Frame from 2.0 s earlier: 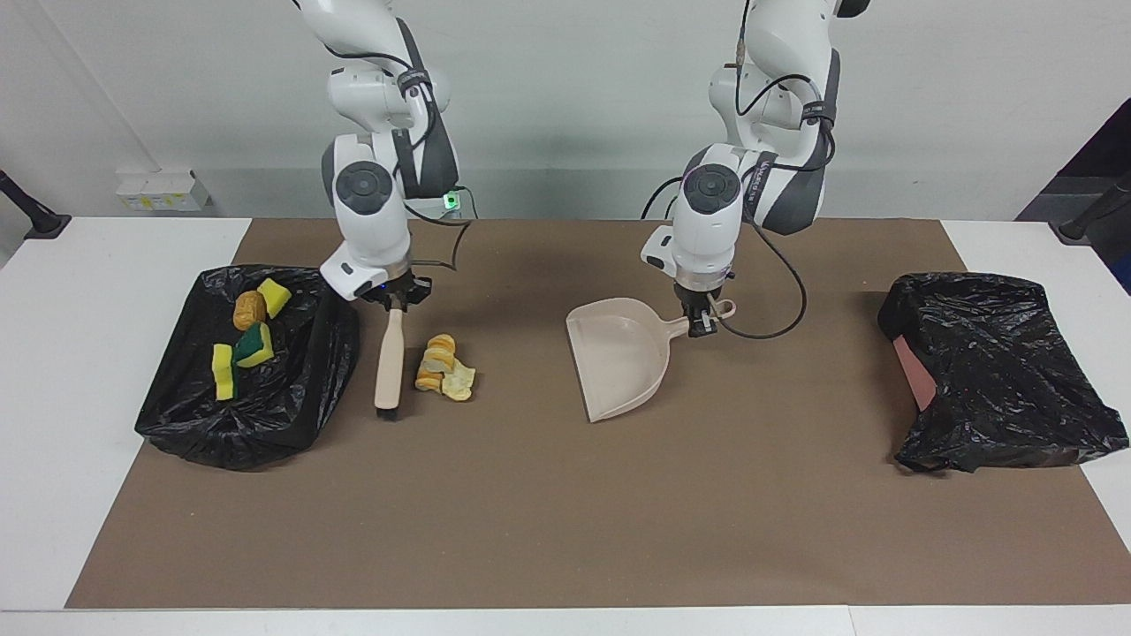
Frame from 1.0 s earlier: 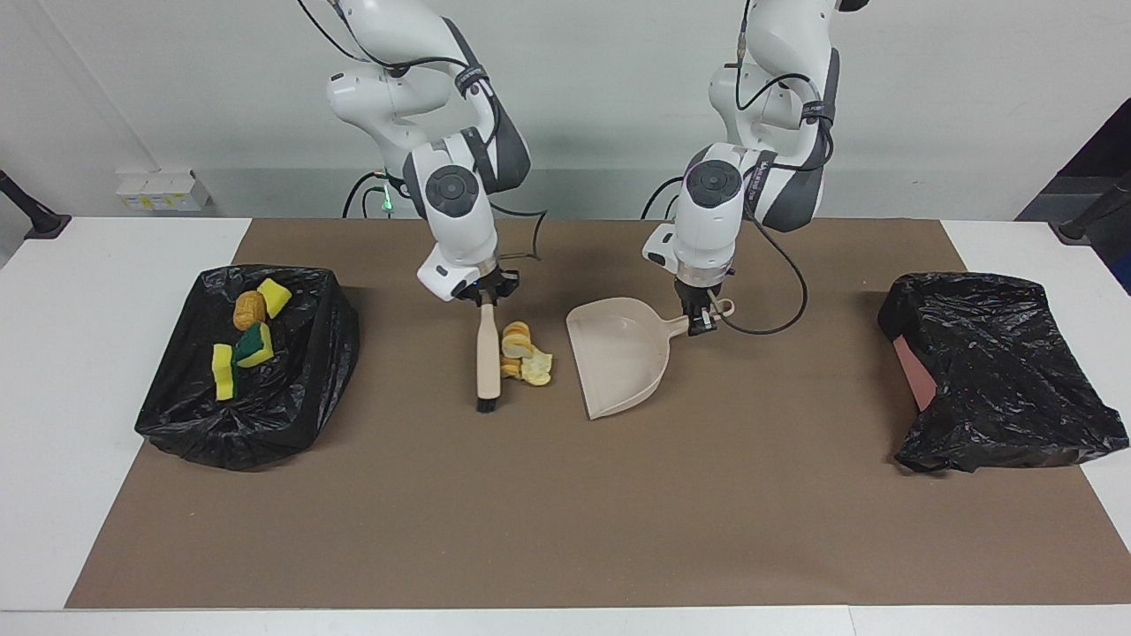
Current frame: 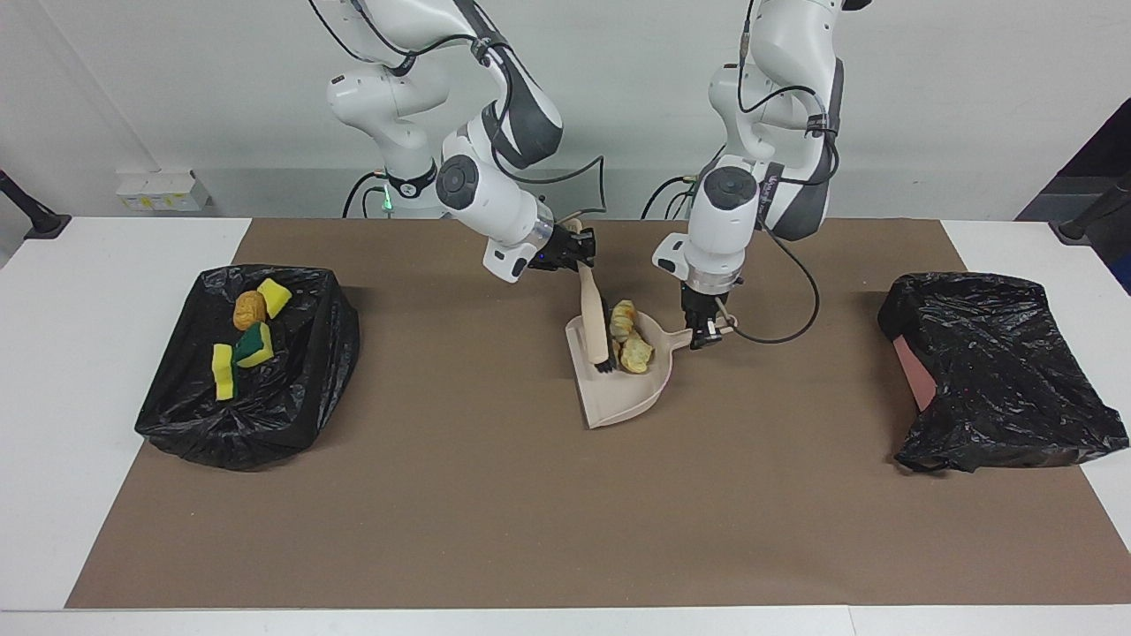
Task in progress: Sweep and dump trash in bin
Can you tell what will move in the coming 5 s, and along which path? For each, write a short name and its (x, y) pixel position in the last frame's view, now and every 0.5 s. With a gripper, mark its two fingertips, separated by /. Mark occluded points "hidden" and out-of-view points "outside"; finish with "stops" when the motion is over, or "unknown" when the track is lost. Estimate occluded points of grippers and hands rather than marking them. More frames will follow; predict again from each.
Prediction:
beige hand brush: (592, 311) (559, 293) (557, 265) (572, 263) stops
beige dustpan: (624, 366) (649, 370) (679, 371) (738, 364) (834, 335) (914, 319) (987, 313) (1036, 318) (1061, 333) (1090, 326) (1081, 319)
small golden bread slice: (624, 313) (642, 317) (667, 315) (724, 305) (820, 277) (894, 259) (954, 256) (985, 267) (944, 309) (931, 322) (931, 322)
golden crusty bread piece: (620, 339) (632, 347) (658, 347) (715, 340) (810, 311) (886, 294) (955, 291) (1000, 300) (1000, 319) (969, 325) (956, 325)
pale yellow bread chunk: (636, 353) (660, 358) (690, 357) (749, 350) (844, 324) (922, 306) (994, 296) (1042, 300) (1041, 321) (1007, 345) (993, 353)
robot's left gripper: (696, 339)/(701, 352) (718, 348)/(723, 362) (758, 349)/(764, 363) (839, 339)/(847, 355) (914, 320)/(923, 335) (984, 294)/(995, 309) (1066, 275)/(1079, 289) outside outside outside outside
robot's right gripper: (575, 271)/(587, 266) (547, 254)/(560, 252) (553, 216)/(566, 215) (574, 224)/(586, 224) (574, 229)/(585, 229) (565, 233)/(589, 233) (557, 243)/(600, 242) (530, 268)/(577, 268) (504, 275)/(555, 276) (433, 276)/(489, 280) (351, 268)/(410, 273)

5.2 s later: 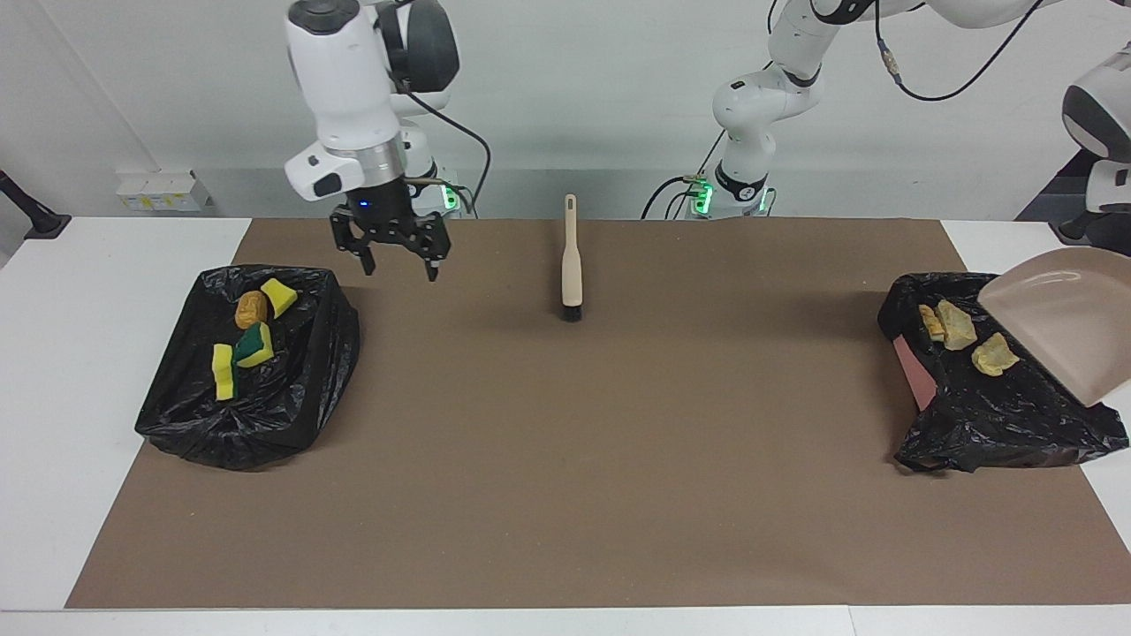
beige dustpan: (1073, 318) (957, 347) (843, 377) (752, 400) (672, 412) (623, 418) (600, 411) stops
robot's left gripper: (1087, 248)/(1110, 257) (937, 264)/(959, 267) (820, 295)/(839, 296) (728, 322)/(747, 324) (650, 342)/(667, 345) (600, 344)/(616, 345) (610, 343)/(656, 344) (712, 353)/(762, 346) (820, 336)/(873, 335) (856, 294)/(912, 295) (863, 266)/(923, 270)
robot's right gripper: (316, 257)/(376, 261) (260, 229)/(321, 233) (250, 227)/(311, 232) (232, 213)/(294, 219) stops

